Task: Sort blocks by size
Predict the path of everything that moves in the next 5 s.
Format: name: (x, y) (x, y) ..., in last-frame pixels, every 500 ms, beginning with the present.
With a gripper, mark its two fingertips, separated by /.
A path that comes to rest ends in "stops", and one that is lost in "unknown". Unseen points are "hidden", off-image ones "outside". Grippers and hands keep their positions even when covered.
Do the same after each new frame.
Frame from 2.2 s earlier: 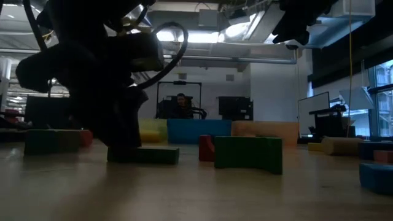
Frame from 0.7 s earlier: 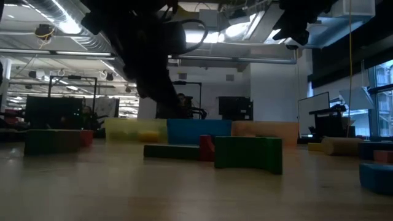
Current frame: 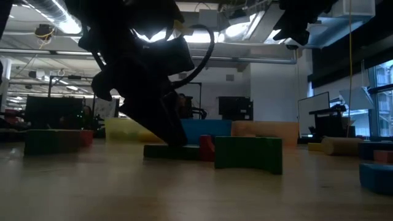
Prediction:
flat dark green block: (174, 152) (174, 152) (178, 144) (181, 136) (196, 109) (197, 99) (191, 106) (187, 115) hidden hidden hidden
flat yellow block: (320, 147) (320, 147) (320, 147) (320, 147) (320, 147) (320, 147) (320, 147) (320, 147) (320, 147) (320, 147) (296, 133)
robot's left gripper: (184, 144)/(177, 145) (180, 160)/(173, 164) (178, 162)/(174, 164) (186, 140)/(185, 139) (203, 108)/(204, 107) (201, 99)/(204, 98) (195, 103)/(198, 102) (190, 110)/(196, 110) (193, 110)/(199, 110) (197, 109)/(203, 109) (197, 109)/(204, 108)
robot's right gripper: (273, 31)/(274, 40) (273, 31)/(274, 40) (273, 31)/(274, 40) (273, 31)/(274, 40) (274, 31)/(274, 40) (292, 25)/(290, 36) (307, 50)/(310, 56) (323, 98)/(327, 98) (321, 128)/(324, 125) (320, 142)/(322, 138) (319, 148)/(319, 145)

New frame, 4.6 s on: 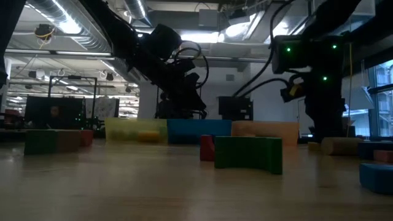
flat yellow block: (320, 147) (290, 130) (260, 112) (236, 98) hidden hidden hidden hidden hidden hidden hidden
robot's left gripper: (197, 109)/(204, 109) (197, 109)/(204, 108) (190, 91)/(195, 90) (137, 88)/(139, 86) (117, 89)/(117, 85) (19, 81)/(22, 75) outside outside outside outside outside
robot's right gripper: (321, 144)/(322, 140) (320, 149)/(320, 145) (301, 140)/(301, 139) (219, 90)/(221, 90) (202, 102)/(205, 103) (203, 103)/(206, 104) stops

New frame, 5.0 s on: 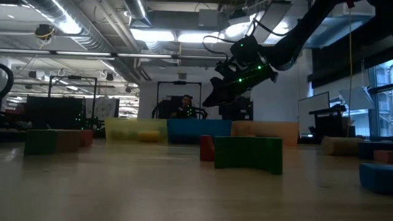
light green block: hidden hidden (11, 70) (129, 72) (226, 79) (240, 103) (249, 118) stops
robot's left gripper: outside outside (31, 86)/(29, 83) (203, 45)/(204, 43) (229, 77)/(231, 76) (246, 93)/(248, 92) (243, 94)/(250, 92) (228, 78)/(233, 77) (231, 77)/(235, 75) (218, 66)/(221, 63) (171, 61)/(172, 56)
robot's right gripper: (203, 105)/(206, 106) (210, 74)/(213, 76) (236, 57)/(238, 59) (246, 12)/(246, 19) outside (304, 14)/(301, 25) (313, 56)/(311, 61) (321, 81)/(319, 85) (327, 101)/(323, 103) (338, 117)/(326, 117) (344, 135)/(328, 132)

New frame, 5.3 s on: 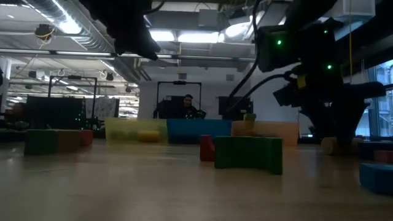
wooden cylinder: (342, 146) (300, 135) (258, 124) (212, 116) (166, 108) (148, 114) (151, 127) (153, 131) (153, 131) hidden hidden
robot's left gripper: (158, 59)/(159, 54) (150, 48)/(151, 42) (136, 39)/(137, 32) (131, 33)/(131, 24) (131, 33)/(131, 24) (113, 54)/(113, 48) (89, 83)/(90, 83) (90, 100)/(89, 101) (89, 122)/(86, 124) (86, 133)/(82, 135) (87, 137)/(86, 138)
robot's right gripper: (345, 148)/(328, 143) (344, 157)/(332, 154) (274, 136)/(265, 134) (162, 83)/(164, 83) (142, 92)/(147, 91) (140, 99)/(145, 98) (145, 92)/(154, 92) (190, 39)/(194, 43) (232, 24)/(233, 31) (242, 28)/(242, 35) (266, 19)/(265, 28)

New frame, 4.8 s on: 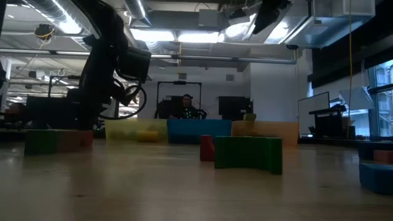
red block: (85, 138) (90, 138) (94, 138) (94, 138) (94, 138) (94, 138) (133, 116) (182, 89) (210, 99) (232, 117) (255, 135)
robot's left gripper: (86, 136)/(83, 137) (91, 137)/(90, 137) (103, 122)/(103, 122) (97, 119)/(98, 119) (84, 131)/(84, 132) (93, 142)/(91, 145) (95, 141)/(94, 142) (175, 105)/(179, 102) (235, 75)/(239, 71) (256, 86)/(261, 83) (250, 96)/(260, 91)
robot's right gripper: (255, 27)/(254, 35) (278, 22)/(276, 31) (279, 38)/(277, 46) (277, 56)/(275, 64) (280, 64)/(278, 71) (276, 62)/(274, 69) (276, 61)/(275, 69) (283, 59)/(281, 66) stops

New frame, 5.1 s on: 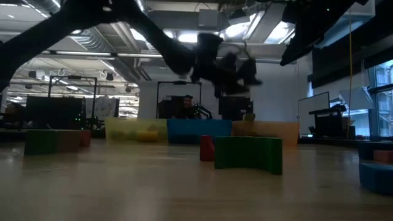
green arch block: (248, 155) (248, 155) (248, 155) (248, 155) (248, 155) (248, 155) (252, 154) (257, 150) (241, 107) (243, 113) (241, 108)
robot's left gripper: (250, 90)/(260, 84) (224, 75)/(232, 70) (187, 67)/(189, 60) (169, 73)/(171, 64) (149, 98)/(148, 91) (155, 97)/(154, 90) (158, 95)/(158, 88) (158, 95)/(158, 88) (136, 86)/(134, 77) (110, 89)/(108, 82) (111, 89)/(110, 82)
robot's right gripper: (283, 59)/(281, 66) (287, 56)/(283, 67) (283, 63)/(280, 75) (279, 63)/(269, 79) (268, 76)/(267, 101) (268, 114)/(270, 130) (254, 158)/(258, 158) (260, 154)/(261, 154) (244, 108)/(246, 106) (252, 117)/(254, 113) (244, 108)/(246, 105)

